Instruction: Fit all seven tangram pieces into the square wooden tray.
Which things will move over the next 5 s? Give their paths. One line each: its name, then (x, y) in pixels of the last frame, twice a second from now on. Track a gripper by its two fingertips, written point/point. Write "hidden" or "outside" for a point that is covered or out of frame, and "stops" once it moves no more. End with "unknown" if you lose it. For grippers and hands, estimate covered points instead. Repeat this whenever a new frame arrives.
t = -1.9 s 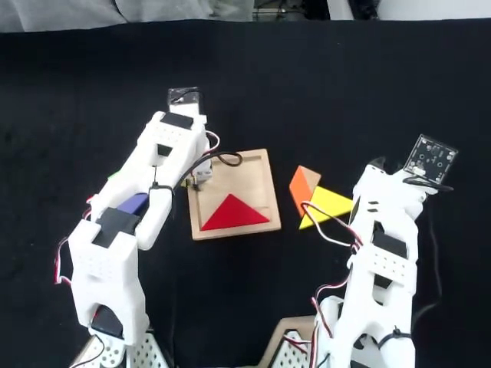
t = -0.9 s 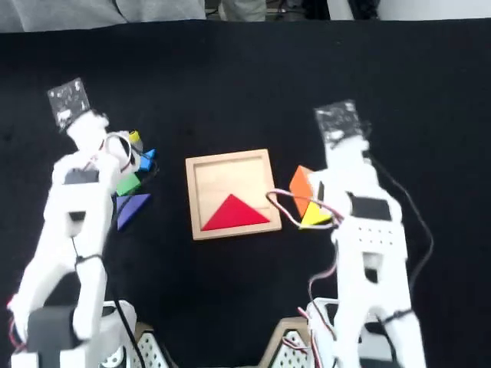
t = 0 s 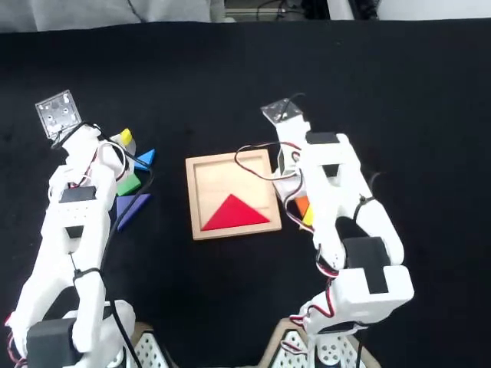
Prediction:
large yellow triangle: (325, 205) (325, 205) (325, 205) (326, 206) (326, 206) (327, 206) (327, 207) (331, 208) (338, 210) stops
right gripper: (294, 192)/(316, 182) (290, 192)/(312, 182) (287, 193)/(308, 182) (287, 196)/(309, 184) (287, 199)/(309, 187) (288, 201)/(310, 189) (288, 199)/(310, 188) (295, 198)/(313, 188) (298, 197)/(314, 186) (296, 195)/(310, 185) (293, 195)/(307, 184)

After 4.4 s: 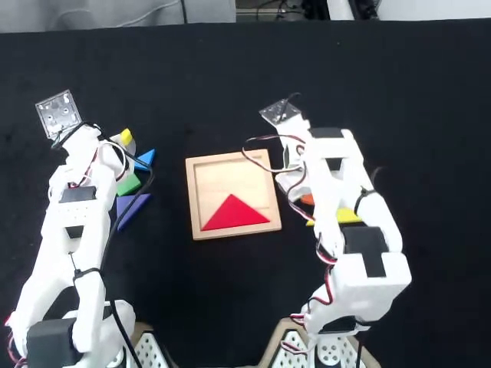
orange parallelogram: (302, 190) (300, 190) (297, 187) (291, 179) (264, 184) (263, 188) (263, 191) (262, 193) (261, 194) (255, 200) (261, 202)
right gripper: (296, 195)/(311, 185) (293, 195)/(308, 184) (291, 192)/(305, 182) (284, 184)/(299, 174) (257, 189)/(271, 179) (256, 193)/(271, 183) (256, 196)/(270, 186) (255, 198)/(269, 188) (254, 199)/(270, 189) (248, 203)/(265, 193) (253, 202)/(269, 194)

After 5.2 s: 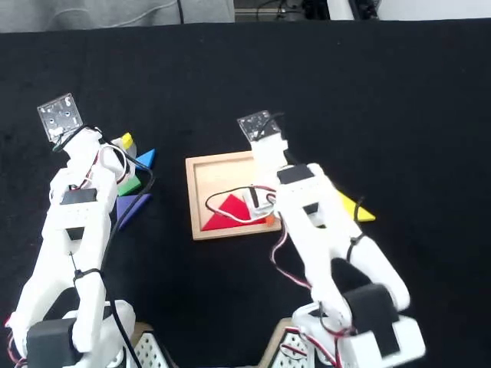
orange parallelogram: (266, 200) (270, 198) (270, 195) (261, 192) (255, 189) (255, 189) (246, 189) (241, 186) (238, 183) (235, 182) (234, 182)
right gripper: (258, 200)/(275, 192) (271, 196)/(285, 190) (281, 191)/(293, 187) (281, 184)/(293, 180) (284, 182)/(296, 179) (284, 187)/(295, 185) (272, 187)/(283, 184) (265, 181)/(275, 177) (259, 174)/(269, 170) (245, 167)/(255, 163) (247, 173)/(257, 168)

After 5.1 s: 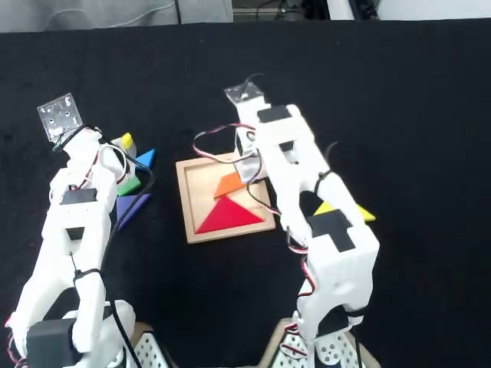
orange parallelogram: (233, 182) (229, 179) (227, 179) (226, 180) (225, 180) (225, 180) (223, 181) (223, 179) (222, 178) (224, 178) (240, 185)
left gripper: (100, 149)/(128, 133) (100, 149)/(128, 133) (100, 149)/(128, 133) (99, 149)/(127, 133) (93, 148)/(122, 132) (84, 146)/(113, 129) stops
right gripper: (249, 175)/(259, 170) (242, 173)/(252, 168) (239, 178)/(246, 170) (236, 183)/(239, 173) (233, 186)/(235, 177) (233, 186)/(235, 176) (229, 188)/(230, 179) (229, 189)/(230, 180) (229, 189)/(230, 180) (230, 188)/(231, 179) (246, 185)/(244, 176)

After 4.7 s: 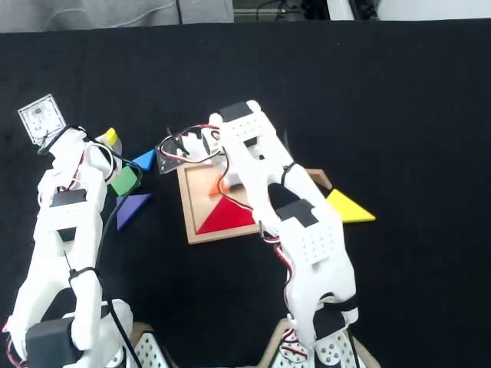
orange parallelogram: (226, 179) (250, 188) (253, 199) (241, 212) (247, 209) (250, 207) (252, 207) (257, 207) stops
square wooden tray: (226, 197) (229, 205) (231, 208) stops
large red triangle: (228, 217) (233, 225) (235, 228) stops
right gripper: (232, 187)/(232, 178) (256, 183)/(251, 175) (259, 188)/(252, 181) (247, 199)/(241, 192) (256, 188)/(254, 179) (250, 195)/(255, 185) (245, 210)/(254, 202) (255, 206)/(264, 199) (254, 198)/(263, 191) (254, 199)/(264, 192) (277, 188)/(288, 183)

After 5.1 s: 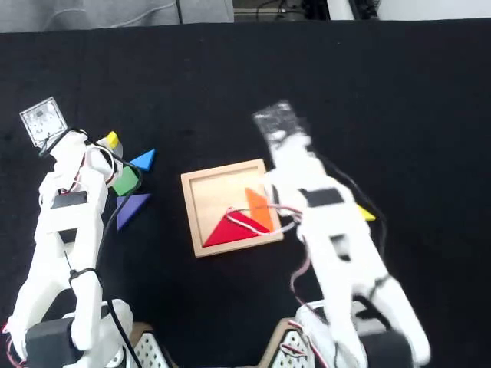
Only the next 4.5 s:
left gripper: (86, 148)/(114, 132) (86, 148)/(114, 132) (86, 149)/(114, 133) (87, 150)/(114, 134) (87, 150)/(114, 134) (87, 150)/(114, 134) (87, 150)/(114, 134) (100, 151)/(128, 136) stops
right gripper: (282, 185)/(294, 180) (279, 169)/(290, 166) (279, 169)/(290, 166) (279, 171)/(290, 168) (278, 172)/(289, 169) (278, 173)/(289, 169) (278, 173)/(289, 169) (322, 158)/(334, 158) (321, 162)/(331, 162) (314, 166)/(323, 166)

